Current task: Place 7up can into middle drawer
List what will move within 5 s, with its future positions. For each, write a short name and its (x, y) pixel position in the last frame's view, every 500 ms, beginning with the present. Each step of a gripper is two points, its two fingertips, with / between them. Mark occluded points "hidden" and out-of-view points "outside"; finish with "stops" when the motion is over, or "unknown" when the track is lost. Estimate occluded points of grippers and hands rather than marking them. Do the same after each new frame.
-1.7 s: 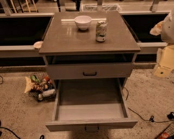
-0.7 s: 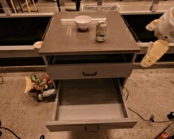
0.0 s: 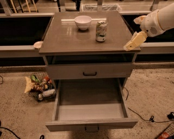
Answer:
green and white 7up can: (101, 31) (101, 31) (101, 31) (101, 31) (101, 31) (101, 31) (101, 31) (102, 31) (104, 29) (106, 29) (105, 31)
robot gripper with yellow fingers: (126, 48)/(135, 21) (124, 48)/(133, 21) (118, 45)/(128, 20) (110, 41)/(122, 20) (103, 38)/(116, 19) (99, 34)/(112, 19) (96, 31)/(105, 20) (97, 29)/(103, 22) (99, 29)/(105, 21) (101, 29)/(107, 20) (100, 31)/(105, 22)

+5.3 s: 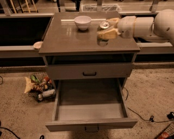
green and white 7up can: (104, 33) (97, 52) (94, 59) (94, 64) (95, 79) (98, 94) (100, 99) (98, 101) (97, 104) (97, 106) (97, 106)
robot gripper with yellow fingers: (98, 34)/(103, 24) (91, 53)/(95, 42) (88, 60)/(92, 49) (87, 65)/(92, 55) (89, 80)/(92, 71) (92, 95)/(95, 86) (93, 100)/(96, 91) (92, 101)/(95, 93) (91, 105)/(94, 97) (91, 107)/(93, 100) (90, 107)/(93, 101)

